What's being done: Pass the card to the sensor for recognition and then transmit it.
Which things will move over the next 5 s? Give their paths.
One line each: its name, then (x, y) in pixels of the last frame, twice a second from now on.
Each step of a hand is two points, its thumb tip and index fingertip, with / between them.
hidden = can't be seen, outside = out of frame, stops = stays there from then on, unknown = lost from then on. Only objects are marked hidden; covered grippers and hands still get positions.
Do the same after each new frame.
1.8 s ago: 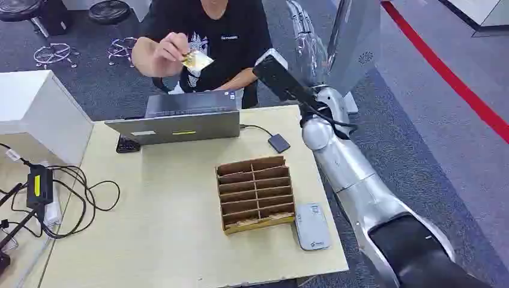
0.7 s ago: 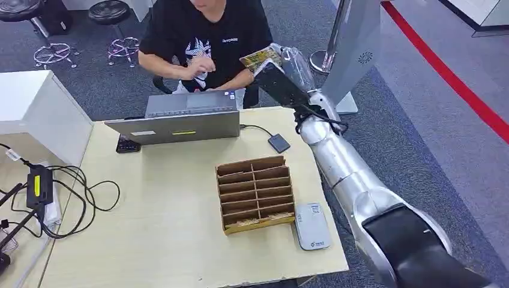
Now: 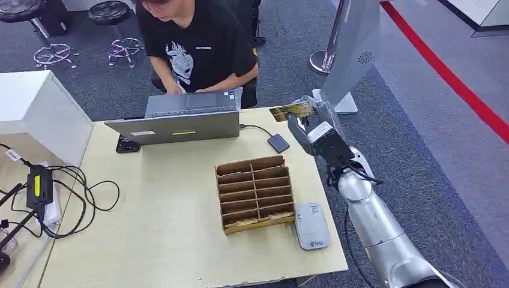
gold card: (291, 111) (309, 150) (319, 172) (324, 181) (327, 188) (325, 192) (326, 176) (328, 154) (305, 130) (265, 103) (224, 77)
right robot hand: (292, 116)/(297, 103) (312, 155)/(316, 141) (322, 176)/(326, 161) (327, 186)/(328, 171) (330, 191)/(328, 178) (330, 195)/(325, 183) (331, 179)/(328, 168) (332, 158)/(333, 147) (308, 135)/(310, 123) (268, 109)/(267, 97) (228, 84)/(224, 70)
human hand on the left: (181, 91)/(178, 95) (179, 91)/(177, 95) (178, 91)/(176, 95) (177, 91)/(175, 95) (175, 91)/(173, 95) (175, 91)/(173, 95) (176, 91)/(174, 95) (178, 91)/(175, 95) (187, 88)/(186, 93) (202, 83)/(204, 89) (216, 78)/(221, 85)

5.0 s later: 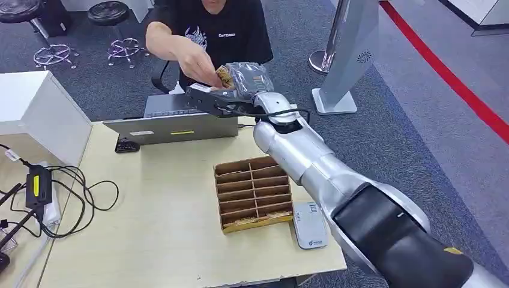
right robot hand: (228, 84)/(224, 70) (247, 114)/(248, 88) (266, 145)/(272, 105) (281, 169)/(289, 121) (280, 171)/(275, 130) (277, 173)/(270, 134) (275, 176)/(267, 136) (273, 177)/(265, 136) (271, 175)/(265, 134) (277, 168)/(275, 158) (277, 169)/(274, 159)
human hand on the left: (216, 78)/(221, 85) (200, 83)/(203, 90) (185, 89)/(185, 94) (172, 93)/(170, 98) stops

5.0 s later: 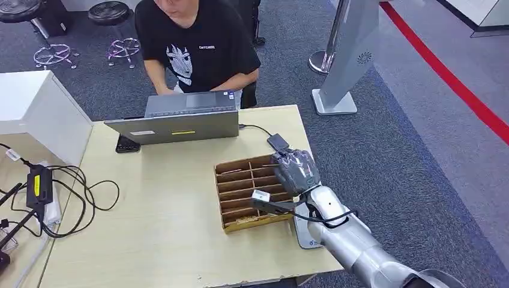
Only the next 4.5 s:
gold card: (274, 165) (270, 103) (252, 50) (221, 69) hidden hidden hidden hidden hidden hidden
right robot hand: (277, 169)/(274, 159) (271, 109)/(271, 97) (253, 58)/(251, 45) (234, 79)/(229, 66) (281, 100)/(279, 82) (327, 121)/(330, 97) (377, 165)/(385, 142) (381, 228)/(416, 220) (364, 265)/(410, 256) (354, 277)/(395, 261)
human hand on the left: (172, 93)/(171, 98) (178, 72)/(179, 79) (202, 57)/(201, 71) (229, 51)/(219, 69) (214, 65)/(206, 78) (200, 80)/(193, 88) (188, 90)/(184, 95) (183, 91)/(185, 94) stops

